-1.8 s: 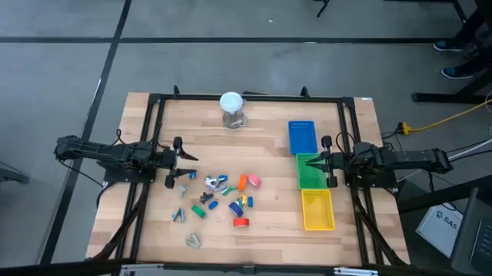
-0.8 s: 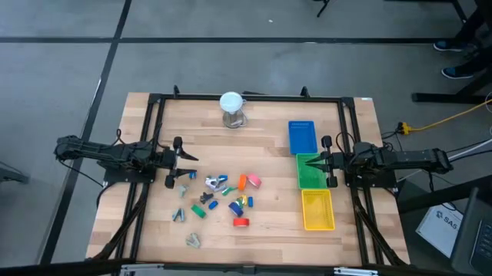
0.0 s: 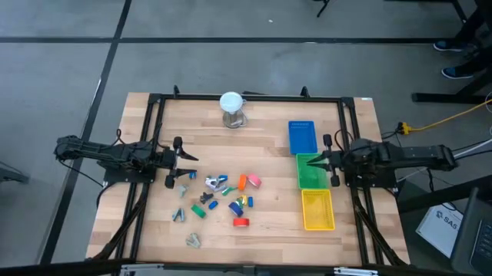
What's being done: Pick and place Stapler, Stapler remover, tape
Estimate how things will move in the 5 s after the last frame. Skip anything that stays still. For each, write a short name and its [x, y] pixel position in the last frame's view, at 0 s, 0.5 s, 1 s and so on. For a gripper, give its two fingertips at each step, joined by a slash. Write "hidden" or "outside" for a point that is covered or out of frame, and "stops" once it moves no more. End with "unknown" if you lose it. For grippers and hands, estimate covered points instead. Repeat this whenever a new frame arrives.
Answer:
robot's right gripper: [307, 165]/[307, 163] [295, 168]/[295, 166] [280, 186]/[279, 185] [263, 193]/[263, 192] [260, 180]/[260, 179] [264, 177]/[266, 172] [252, 184]/[258, 174] [253, 184]/[258, 175] [254, 179]/[256, 174] [270, 169]/[272, 164] [298, 164]/[301, 159]

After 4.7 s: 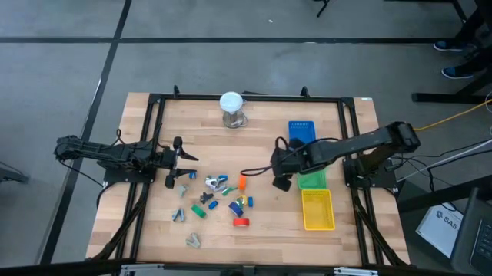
robot's right gripper: [279, 167]/[282, 162] [314, 160]/[316, 155] [320, 161]/[320, 155] [313, 167]/[313, 161] [312, 164]/[312, 159] [312, 164]/[313, 158] [312, 164]/[313, 157] [309, 161]/[310, 153] [298, 166]/[301, 159] [279, 179]/[281, 171] [261, 187]/[256, 180]

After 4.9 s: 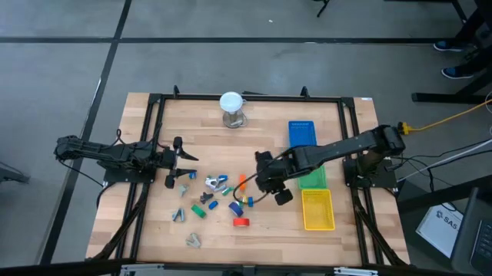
robot's right gripper: [264, 187]/[260, 180] [248, 185]/[242, 180] [245, 184]/[238, 181] [245, 181]/[237, 179] [239, 180]/[235, 174] [232, 155]/[236, 149] [231, 166]/[239, 157] [234, 170]/[242, 160] [234, 170]/[240, 161] [236, 174]/[238, 169] [252, 171]/[253, 166]

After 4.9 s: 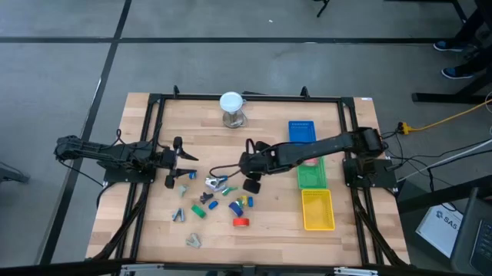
robot's right gripper: [248, 171]/[249, 166] [275, 176]/[275, 170] [301, 173]/[301, 168] [312, 173]/[312, 168] [310, 172]/[310, 166] [311, 173]/[311, 167] [310, 171]/[310, 164] [307, 169]/[308, 158] [293, 174]/[294, 163] [272, 192]/[272, 180] [252, 216]/[252, 204]

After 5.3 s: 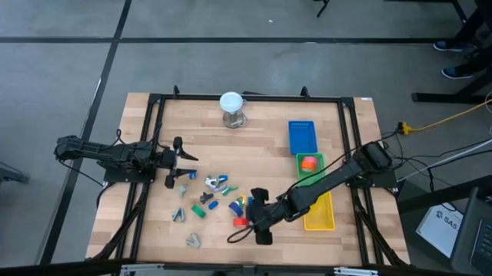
red tape roll: [241, 222] [241, 222] [241, 222] [241, 222] [241, 222] [241, 223] [239, 214] [236, 210] [247, 204] [266, 194] hidden
robot's right gripper: [247, 227]/[246, 214] [246, 227]/[246, 215] [243, 228]/[243, 215] [242, 227]/[242, 216] [241, 225]/[241, 220] [241, 229]/[240, 223] [243, 214]/[242, 208] [237, 212]/[236, 206] [246, 210]/[245, 204] [269, 197]/[267, 191] [290, 196]/[289, 191]

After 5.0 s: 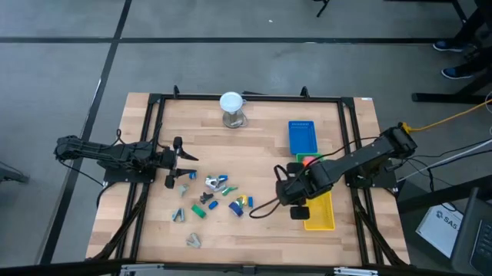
robot's right gripper: [290, 196]/[289, 191] [309, 185]/[309, 179] [310, 177]/[311, 171] [307, 178]/[307, 172] [306, 175]/[307, 169] [306, 175]/[307, 168] [306, 174]/[307, 164] [301, 173]/[303, 165] [287, 181]/[289, 173] [269, 194]/[271, 186] [249, 207]/[252, 199]

